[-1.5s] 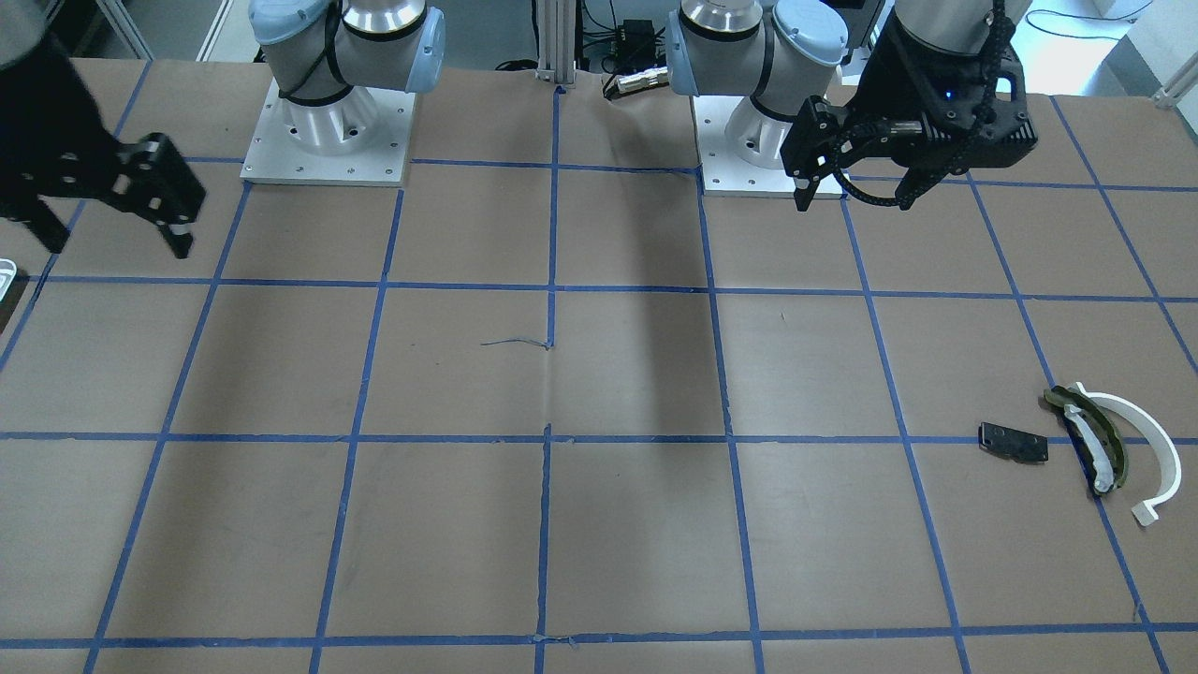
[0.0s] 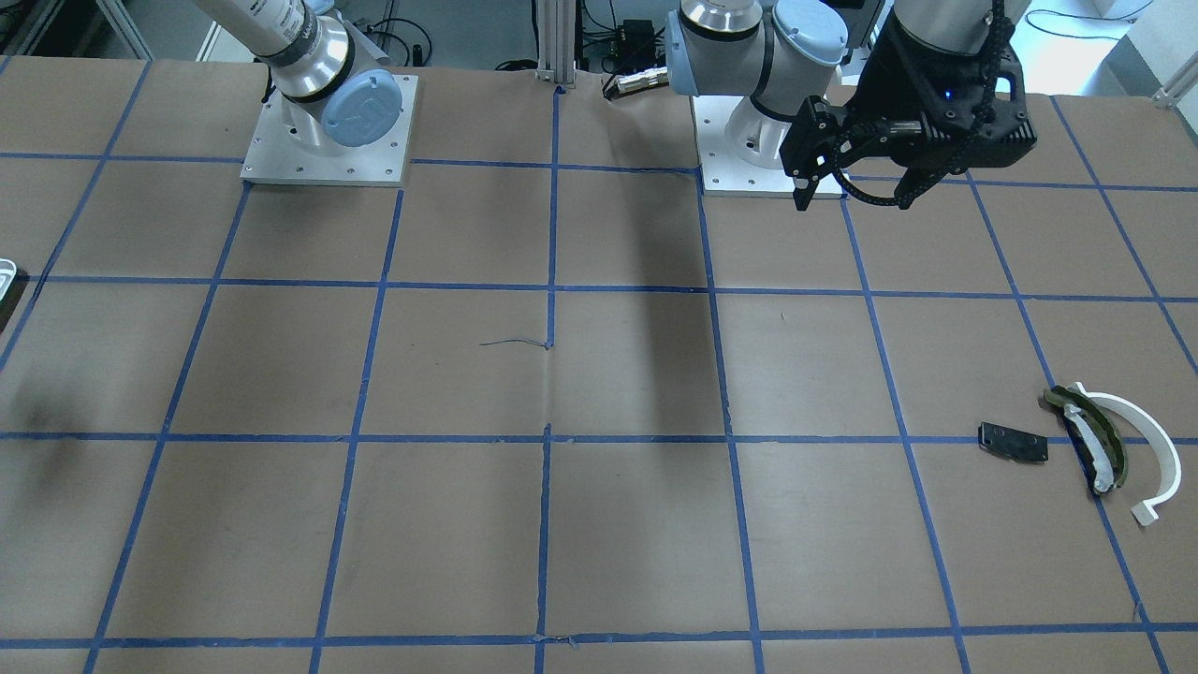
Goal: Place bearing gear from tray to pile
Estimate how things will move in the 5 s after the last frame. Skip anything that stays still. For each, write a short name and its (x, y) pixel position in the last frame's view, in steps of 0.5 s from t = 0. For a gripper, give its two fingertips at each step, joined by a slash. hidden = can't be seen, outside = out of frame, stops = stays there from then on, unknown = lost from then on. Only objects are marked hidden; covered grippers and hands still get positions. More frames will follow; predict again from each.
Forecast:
robot's right gripper: outside outside outside outside outside outside outside outside (63, 357)/(35, 361) (362, 373)/(340, 372) (505, 407)/(486, 405)

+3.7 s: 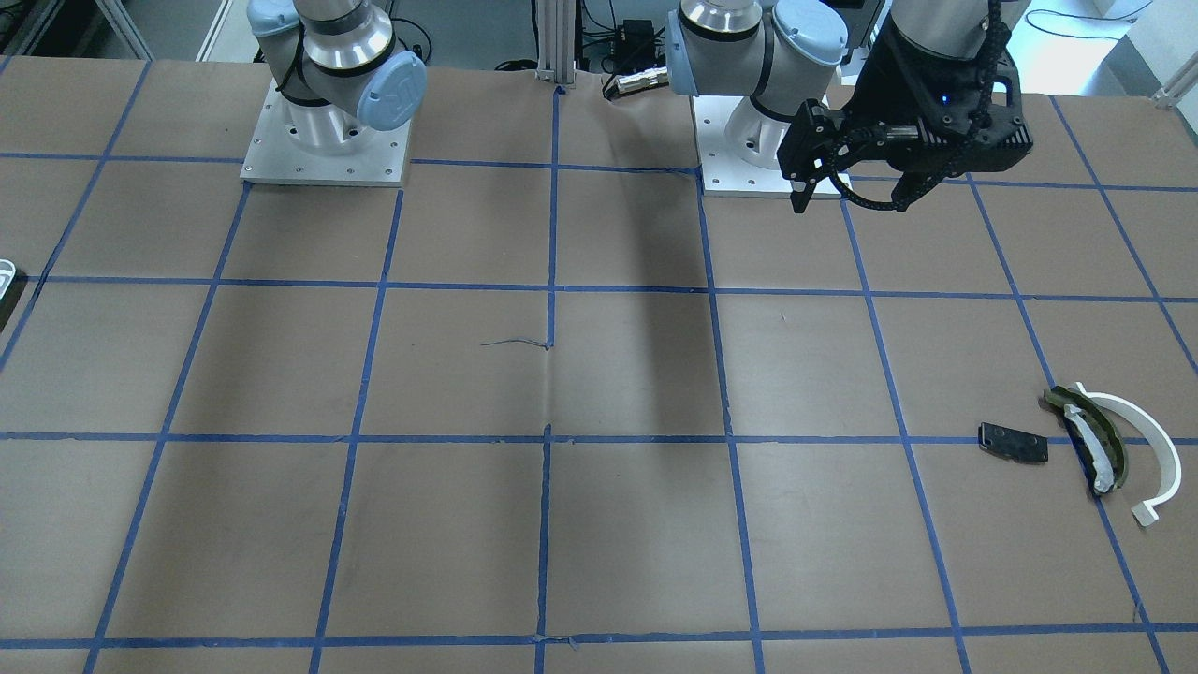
robot's left gripper: (891, 206)/(799, 207) (890, 206)/(798, 207) (890, 206)/(798, 207) (890, 206)/(798, 207) (890, 207)/(798, 207) (842, 248)/(755, 248) (667, 367)/(591, 368) (589, 405)/(521, 409) (577, 429)/(515, 434) (567, 429)/(526, 433) (566, 437)/(549, 438)
robot's right gripper: outside (205, 364)/(180, 365) (442, 392)/(421, 390) (533, 412)/(515, 412) (551, 418)/(525, 418) (464, 407)/(388, 410) (175, 389)/(79, 396) outside outside outside outside

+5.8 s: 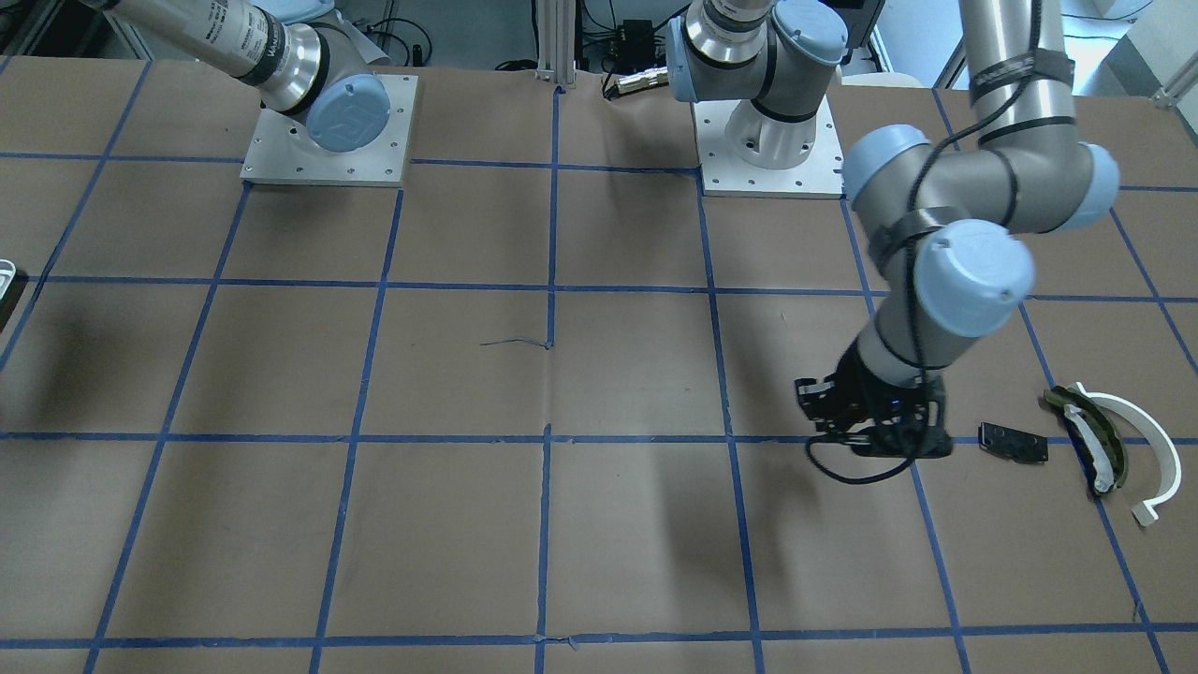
robot's left gripper: (836, 425)/(818, 424) (970, 388)/(954, 386) (973, 387)/(957, 385) (985, 390)/(942, 389) (951, 407)/(896, 411) (854, 413)/(790, 421) (787, 409)/(723, 418) (769, 392)/(704, 401) (754, 388)/(690, 397) (733, 381)/(667, 391) (678, 367)/(612, 376)
robot's right gripper: outside outside outside outside outside (172, 335)/(150, 336) (381, 346)/(361, 347) (508, 406)/(490, 411) (550, 422)/(534, 428) (565, 416)/(514, 434) (467, 392)/(388, 411)

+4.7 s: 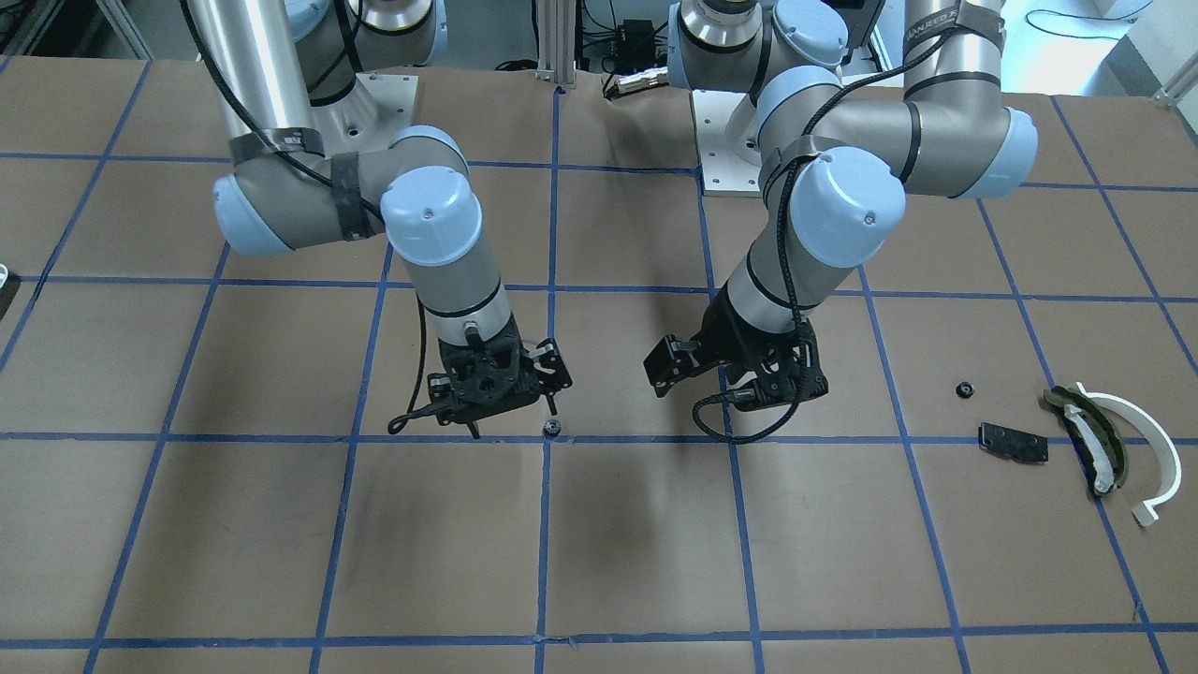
robot's left gripper: (723, 378)/(657, 389) (660, 371)/(593, 378) (590, 402)/(530, 406) (579, 410)/(522, 413) (578, 422)/(530, 425) (576, 425)/(532, 428) (562, 426)/(544, 427) (615, 426)/(597, 428) (833, 408)/(816, 410) (957, 392)/(942, 393) (955, 397)/(940, 398)
robot's right gripper: (548, 411)/(484, 431) (414, 376)/(328, 392) (326, 282)/(222, 278) (310, 260)/(204, 251) (315, 266)/(210, 261) (324, 264)/(222, 260) (327, 259)/(227, 256) stops

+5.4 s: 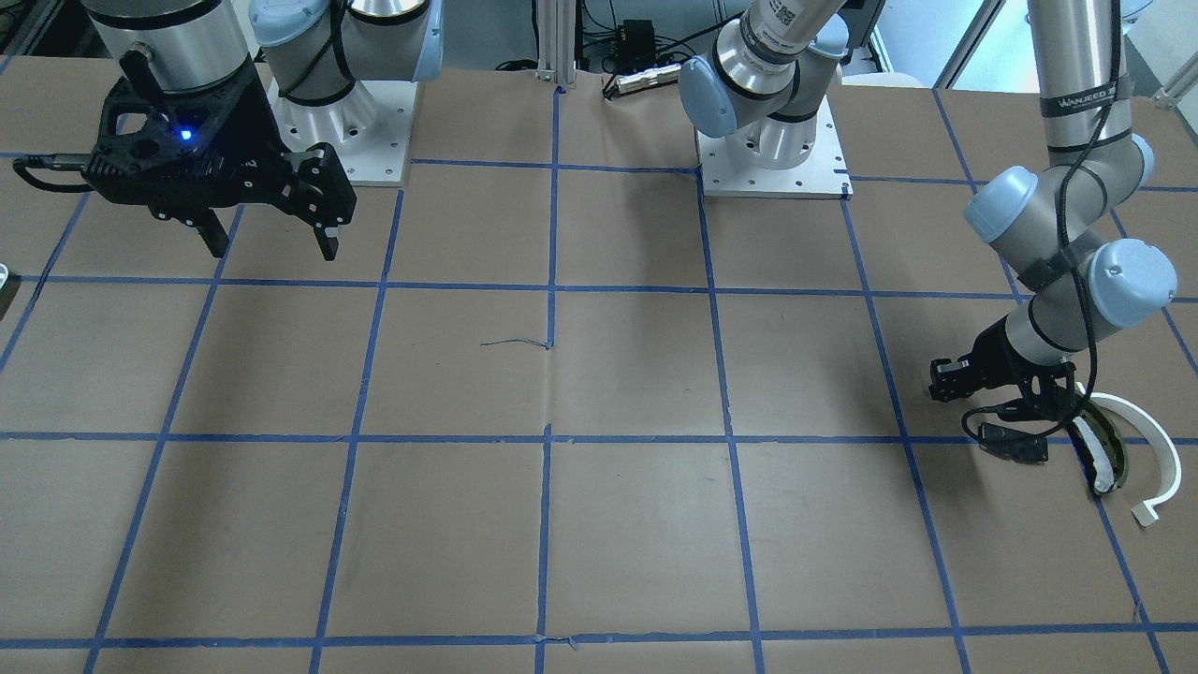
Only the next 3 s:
robot's left gripper: (945, 394)/(931, 395) (944, 395)/(930, 396) (965, 389)/(933, 391) (958, 390)/(895, 395) (869, 305)/(785, 307) (891, 240)/(801, 240) (905, 252)/(815, 253)

